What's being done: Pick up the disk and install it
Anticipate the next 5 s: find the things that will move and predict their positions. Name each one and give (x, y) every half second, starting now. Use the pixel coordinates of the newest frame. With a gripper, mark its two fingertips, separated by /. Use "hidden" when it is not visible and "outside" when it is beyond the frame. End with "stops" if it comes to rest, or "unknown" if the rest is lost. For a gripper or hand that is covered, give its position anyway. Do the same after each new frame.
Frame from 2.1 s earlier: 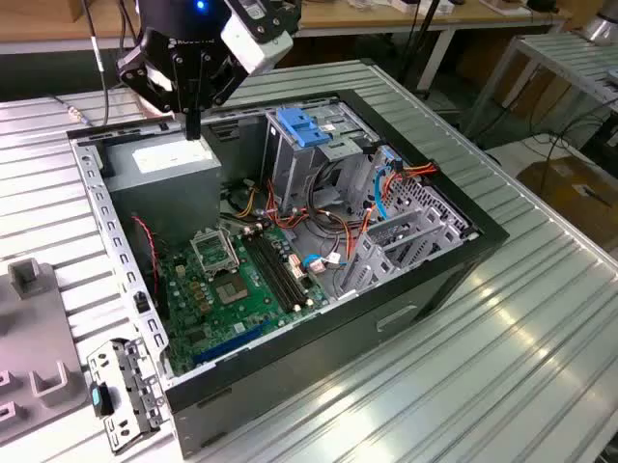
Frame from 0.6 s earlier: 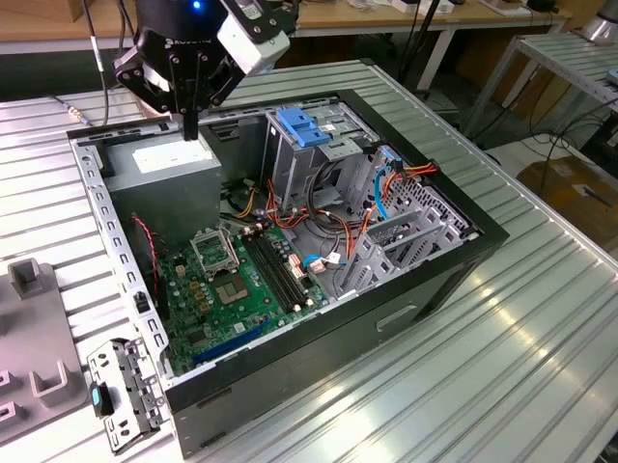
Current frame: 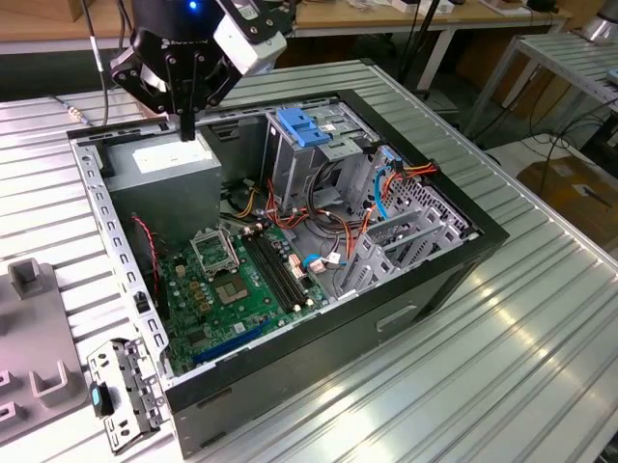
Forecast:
gripper: (192, 139)/(189, 139) (191, 139)/(187, 140) (188, 139)/(184, 140) (187, 140)/(183, 140) (186, 140)/(182, 141) (185, 140)/(181, 141) (184, 140)/(180, 141) (181, 141)/(177, 142) (177, 142)/(173, 143) (174, 143)/(170, 143) (170, 143)/(166, 144)

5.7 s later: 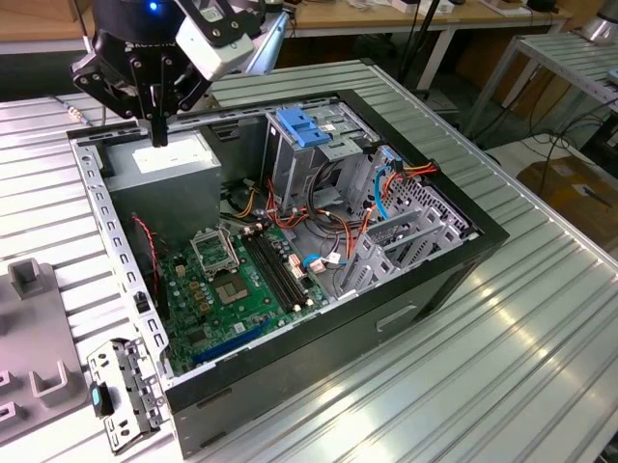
gripper: (165, 144)/(162, 145) (162, 145)/(158, 146) (160, 146)/(156, 146) (157, 146)/(153, 147) (153, 147)/(149, 148) (150, 148)/(146, 149) (147, 149)/(143, 150) (142, 150)/(138, 151) (135, 152)/(131, 153) (132, 153)/(128, 154) (128, 154)/(124, 155)

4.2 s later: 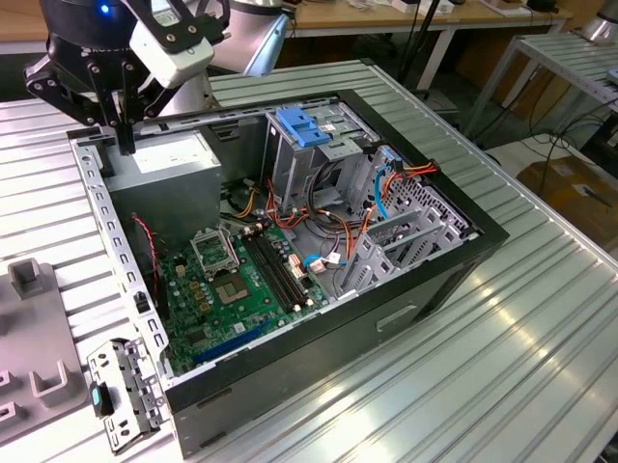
gripper: (134, 152)/(129, 153) (131, 153)/(126, 154) (127, 154)/(122, 155) (121, 156)/(117, 156) (115, 157)/(111, 158) (109, 159)/(105, 159) (104, 160)/(99, 161) (99, 161)/(94, 162) (95, 163)/(90, 163) (88, 164)/(83, 165) (82, 166)/(78, 167)

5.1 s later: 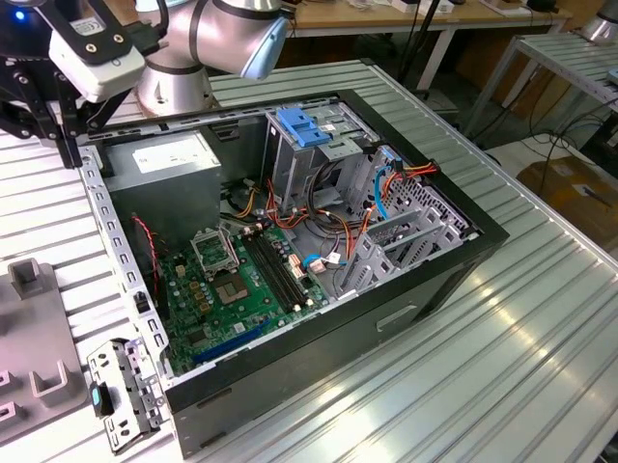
gripper: (81, 166)/(77, 167) (76, 167)/(72, 168) (71, 169)/(66, 170) (65, 170)/(61, 171) (60, 172)/(54, 172) (53, 173)/(48, 174) (44, 175)/(39, 176) (33, 177)/(28, 178) (24, 179)/(19, 180) (13, 181)/(8, 182) (4, 183)/outside

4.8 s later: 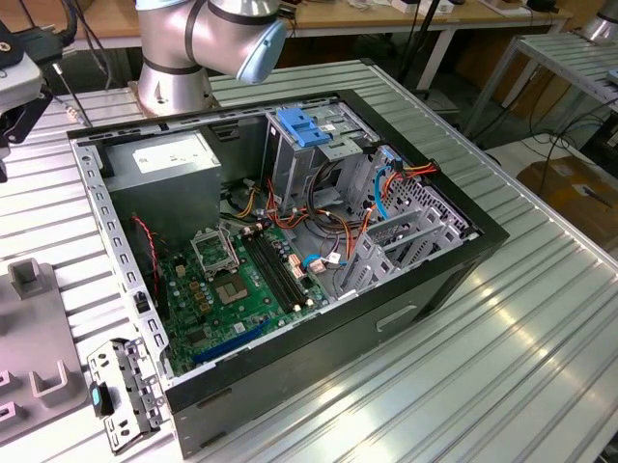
gripper: (7, 182)/(2, 183) outside outside outside outside outside outside outside outside outside outside

